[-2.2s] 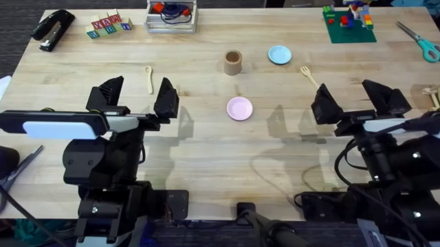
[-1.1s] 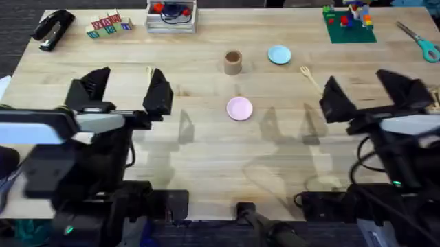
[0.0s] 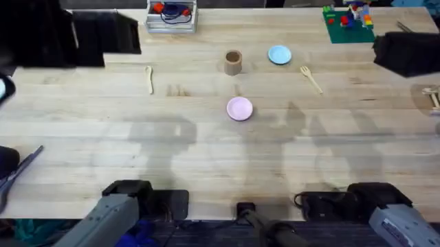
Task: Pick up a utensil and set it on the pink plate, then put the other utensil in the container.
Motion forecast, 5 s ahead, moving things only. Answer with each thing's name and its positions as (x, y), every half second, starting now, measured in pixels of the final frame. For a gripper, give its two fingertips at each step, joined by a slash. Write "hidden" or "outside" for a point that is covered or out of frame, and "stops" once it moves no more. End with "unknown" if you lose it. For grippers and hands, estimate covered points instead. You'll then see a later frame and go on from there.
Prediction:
wooden spoon: (150, 79) (150, 79) (150, 79) (150, 79) (150, 79) (150, 79) (150, 79) (151, 79) (153, 84) (161, 79) (177, 71)
robot's left gripper: (62, 41)/(124, 42) (82, 51)/(136, 50) (84, 52)/(136, 52) (88, 52)/(132, 47) (115, 59)/(149, 54) (132, 73)/(161, 69) (138, 74)/(165, 70) (140, 77)/(167, 73) (154, 77)/(154, 77) (150, 78)/(150, 78) (182, 62)/(182, 62)
robot's right gripper: (382, 37)/outside (377, 27)/(435, 18) (375, 20)/(432, 11) stops

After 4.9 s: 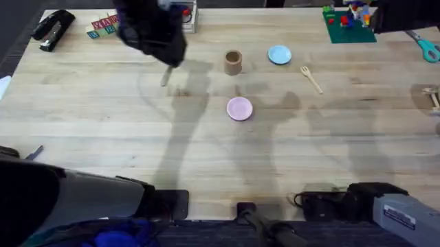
wooden spoon: (170, 69) (203, 76) (235, 82) (238, 95) (239, 104) (238, 110) stops
robot's left gripper: (170, 62)/(170, 62) (217, 67)/(217, 68) (238, 76)/(238, 76) (244, 87)/(244, 87) (243, 100)/(243, 100) (242, 107)/(242, 107) (239, 107)/(244, 109) (239, 104)/(246, 107) (230, 92)/(258, 105) (222, 70)/(257, 86) (168, 52)/(211, 63)

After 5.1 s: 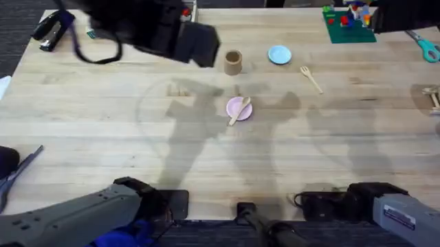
robot's left gripper: (156, 49)/(201, 60) (154, 38)/(197, 55) (176, 59)/(205, 76) (175, 57)/(197, 77) (186, 46)/(207, 68) (189, 49)/(208, 70) stops
robot's right gripper: (375, 20)/(432, 11) (375, 20)/(432, 11) (375, 20)/(432, 11) (375, 20)/(432, 12) (373, 25)/(429, 17) (352, 37)/(400, 25) (324, 56)/(357, 40) (306, 71)/(330, 58) (303, 78)/(325, 65) (299, 82)/(320, 70) (299, 82)/(319, 70)

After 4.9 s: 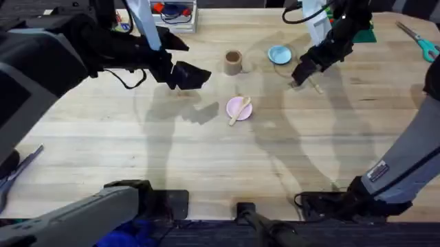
wooden fork: (311, 79) (311, 79) (311, 79) (315, 68) (317, 54) (303, 31) (290, 10) (283, 3) (277, 2) (265, 7) (252, 12)
robot's right gripper: (299, 82)/(320, 70) (305, 78)/(314, 73) (308, 76)/(308, 76) (312, 77)/(312, 77) (316, 51)/(316, 51) (305, 18)/(305, 18) outside outside outside outside outside

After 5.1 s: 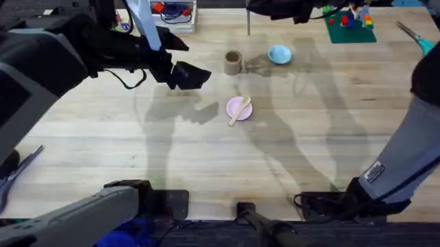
wooden fork: (248, 13) (234, 19) (233, 24) (231, 29) (230, 34) (230, 42) (230, 44) (230, 44) (230, 45) stops
robot's right gripper: (249, 3)/(249, 3) (236, 11)/(236, 11) (234, 13)/(234, 13) (232, 26)/(232, 26) (232, 32)/(232, 32) (231, 36)/(231, 36) (231, 39)/(231, 39) (231, 39)/(231, 39) (231, 40)/(231, 40) (231, 43)/(230, 38) (232, 44)/(230, 36)

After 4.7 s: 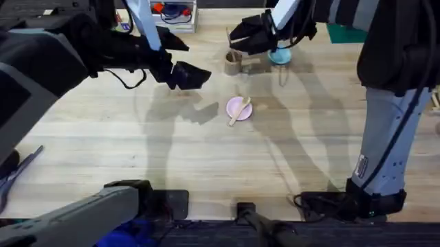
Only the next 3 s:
wooden fork: (231, 47) (232, 49) (228, 57) stops
robot's right gripper: (231, 43)/(230, 38) (232, 45)/(230, 35) (233, 48)/(229, 33) (233, 49)/(229, 32) (233, 51)/(231, 36) (239, 38)/(242, 22) (259, 41)/(270, 27)

